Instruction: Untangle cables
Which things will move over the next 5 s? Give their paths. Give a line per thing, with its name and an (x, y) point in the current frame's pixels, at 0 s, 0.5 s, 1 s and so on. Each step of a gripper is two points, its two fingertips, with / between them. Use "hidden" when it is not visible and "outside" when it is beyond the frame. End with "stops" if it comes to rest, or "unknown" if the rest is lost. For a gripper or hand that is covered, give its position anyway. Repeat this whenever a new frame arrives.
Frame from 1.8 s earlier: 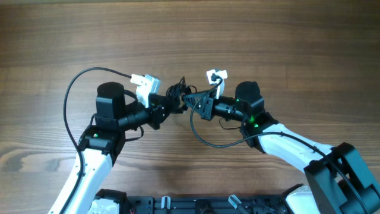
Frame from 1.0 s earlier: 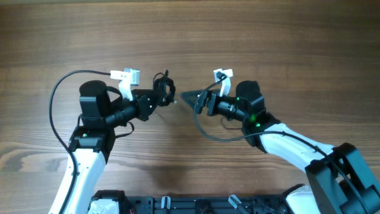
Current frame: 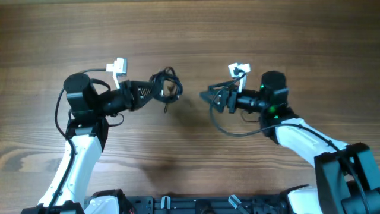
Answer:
tangled black cable bundle: (167, 87) (186, 101) (187, 93) (185, 87) (172, 81) (171, 76) (176, 86) (188, 100) (195, 107) (190, 105) (186, 104)
robot's left gripper: (161, 86)/(161, 86) (181, 105)/(181, 105) (168, 94)/(178, 90) (182, 94)/(183, 93) (169, 83)/(169, 82) (174, 76)/(174, 76) (173, 91)/(173, 91) (187, 101)/(187, 101) (181, 106)/(181, 106) (187, 109)/(187, 109) (184, 107)/(184, 107)
robot's right gripper: (199, 95)/(207, 89) (190, 104)/(190, 104) (194, 91)/(194, 91) (191, 94)/(191, 94) (172, 107)/(190, 95) (184, 97)/(184, 97) (197, 88)/(205, 97) (199, 73)/(198, 90) (196, 80)/(196, 80) (184, 95)/(184, 95) (189, 99)/(189, 99)

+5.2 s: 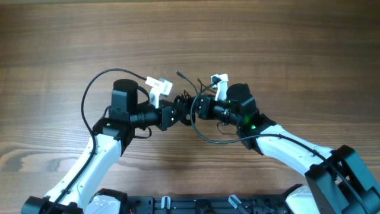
tangled black cable bundle: (186, 105) (183, 103) (179, 101) (175, 100) (195, 121) (195, 128) (204, 100) (194, 96) (160, 78) (164, 78) (159, 78)
robot's left gripper: (189, 110)/(189, 110) (184, 104)/(184, 104) (187, 105)/(187, 105) (174, 102)/(174, 102) (197, 132)/(197, 132) (200, 126)/(199, 132) (176, 103)/(190, 105) (184, 94)/(185, 93) (151, 74)/(151, 73) (157, 72)/(157, 72) (150, 69)/(151, 69)
robot's right gripper: (188, 101)/(188, 101) (180, 105)/(180, 105) (176, 101)/(182, 101) (189, 106)/(200, 100) (208, 118)/(205, 100) (198, 119)/(198, 118) (210, 88)/(210, 88) (198, 84)/(198, 85) (182, 82)/(198, 69) (171, 93)/(181, 75) (167, 103)/(168, 103)

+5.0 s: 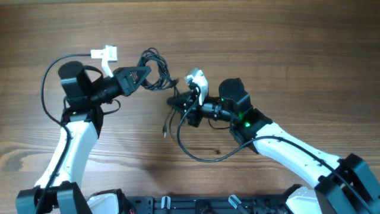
tangled black cable bundle: (159, 78) (173, 87) (172, 86) (171, 86) (172, 90) (174, 93) (177, 96) (179, 99) (178, 99) (181, 102) (183, 106)
robot's left gripper: (150, 69)/(151, 69) (168, 74)/(169, 74) (163, 71)/(163, 71) (164, 75)/(164, 75) (167, 77)/(167, 77) (168, 78)/(168, 78) (172, 81)/(172, 81) (184, 90)/(184, 91) (173, 86)/(173, 86) (186, 93)/(186, 93) (187, 98)/(187, 98)
robot's right gripper: (167, 103)/(168, 103) (175, 97)/(175, 97) (177, 107)/(196, 96) (181, 94)/(195, 77) (183, 92)/(183, 91) (175, 102)/(175, 102) (177, 86)/(177, 86) (177, 82)/(177, 82) (183, 89)/(191, 86) (184, 80)/(188, 77) (182, 91)/(183, 88)

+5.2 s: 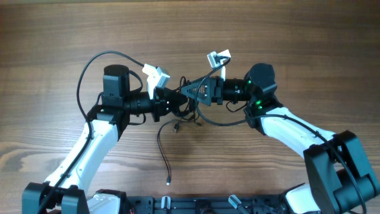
tangled black cable bundle: (183, 107) (187, 110) (193, 114) (198, 118) (198, 118) (199, 118) (201, 117) (202, 112) (195, 102) (192, 97) (192, 86)
robot's left gripper: (187, 98)/(187, 99) (194, 103)/(194, 104) (195, 102)/(195, 102) (192, 112)/(192, 112) (191, 113)/(191, 113) (201, 121)/(201, 121) (200, 113)/(200, 113) (204, 122)/(203, 122) (202, 106)/(203, 106) (188, 104)/(188, 104) (185, 79)/(185, 78)
robot's right gripper: (182, 91)/(183, 88) (181, 79)/(182, 82) (199, 56)/(198, 64) (213, 61)/(220, 56) (210, 91)/(209, 74) (198, 103)/(196, 84) (201, 76)/(215, 66) (247, 55)/(269, 58) (233, 79)/(238, 77) (212, 88)/(213, 68) (206, 91)/(216, 76)

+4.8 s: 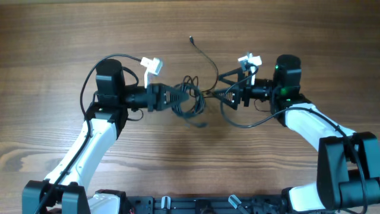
tangled black cable bundle: (192, 97) (191, 65) (196, 64) (190, 79) (186, 96) (186, 107) (187, 108) (175, 99) (165, 93) (163, 93) (168, 100)
robot's left gripper: (188, 97)/(188, 97) (176, 58)/(176, 57) (189, 59)/(189, 59) (172, 65)/(164, 46) (150, 81)/(158, 65) (153, 97)/(167, 94) (174, 93)/(190, 103) (177, 90)/(177, 90) (156, 73)/(156, 73) (149, 68)/(149, 68) (164, 77)/(164, 77)
robot's right gripper: (213, 93)/(218, 78) (189, 91)/(204, 75) (179, 73)/(202, 55) (177, 92)/(178, 92) (176, 117)/(176, 117) (195, 109)/(194, 109) (195, 110)/(195, 109) (195, 110)/(195, 110) (166, 108)/(166, 108) (165, 103)/(175, 106) (184, 87)/(192, 73)

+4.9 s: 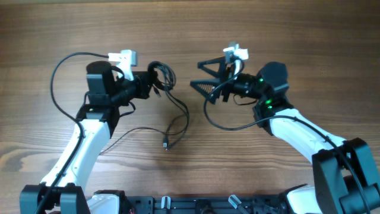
tangled black cable bundle: (166, 97) (179, 109) (180, 109) (181, 110) (185, 115) (188, 114) (189, 113) (189, 113) (186, 112) (186, 115) (186, 119)
robot's left gripper: (157, 74)/(157, 74) (174, 86)/(174, 86) (171, 87)/(171, 87) (151, 79)/(162, 80) (164, 94)/(174, 99) (174, 106)/(182, 100) (181, 98)/(184, 96) (180, 97)/(182, 96) (144, 92)/(144, 92) (143, 101)/(156, 97) (165, 97)/(176, 98)
robot's right gripper: (190, 84)/(197, 66) (176, 87)/(183, 79) (180, 88)/(182, 87) (183, 91)/(184, 91) (193, 100)/(193, 100) (193, 97)/(193, 97) (194, 99)/(194, 98) (193, 99)/(193, 99) (193, 97)/(193, 96) (192, 104)/(192, 103) (192, 107)/(192, 107)

